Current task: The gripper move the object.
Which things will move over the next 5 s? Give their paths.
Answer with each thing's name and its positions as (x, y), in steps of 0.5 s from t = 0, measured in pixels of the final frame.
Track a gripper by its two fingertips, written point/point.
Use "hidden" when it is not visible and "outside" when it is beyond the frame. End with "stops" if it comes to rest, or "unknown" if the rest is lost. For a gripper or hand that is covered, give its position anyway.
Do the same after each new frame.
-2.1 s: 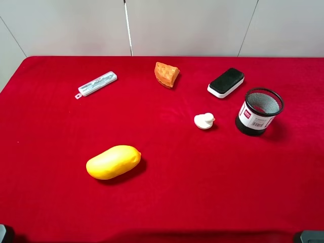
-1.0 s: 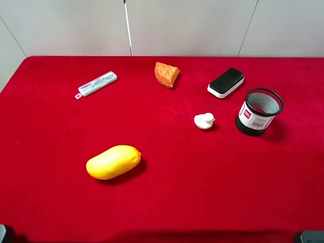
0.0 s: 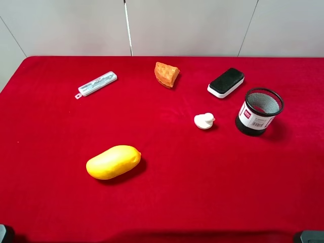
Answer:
black robot gripper: outside outside outside outside outside outside outside (226, 66)/(237, 56) (203, 79)/(215, 68) (197, 102)/(213, 88) (193, 118)/(212, 101)

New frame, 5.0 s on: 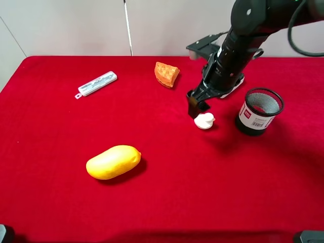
small white toy duck: (205, 121) (205, 121) (205, 121) (205, 121) (205, 121) (206, 122) (206, 118) (206, 111) hidden hidden hidden
black robot gripper: (193, 117)/(212, 101) (191, 126)/(211, 108) (193, 133)/(213, 114) (194, 134)/(214, 115) (198, 131)/(211, 117) (201, 129)/(209, 119) (201, 126)/(210, 116) (198, 122)/(206, 111) (189, 128)/(197, 117) (179, 136)/(187, 124) (163, 155)/(173, 142)

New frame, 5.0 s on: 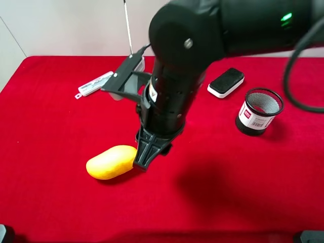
small white toy duck: hidden hidden (151, 160) (151, 164) (152, 166) (154, 167) stops
black robot gripper: (164, 154)/(173, 141) (157, 163)/(166, 150) (151, 168)/(159, 154) (150, 173)/(157, 159) (151, 175)/(158, 161) (153, 176)/(160, 162) (153, 176)/(160, 162) (150, 183)/(166, 154) (148, 183)/(167, 151) (182, 166)/(203, 123) (216, 148)/(240, 95)

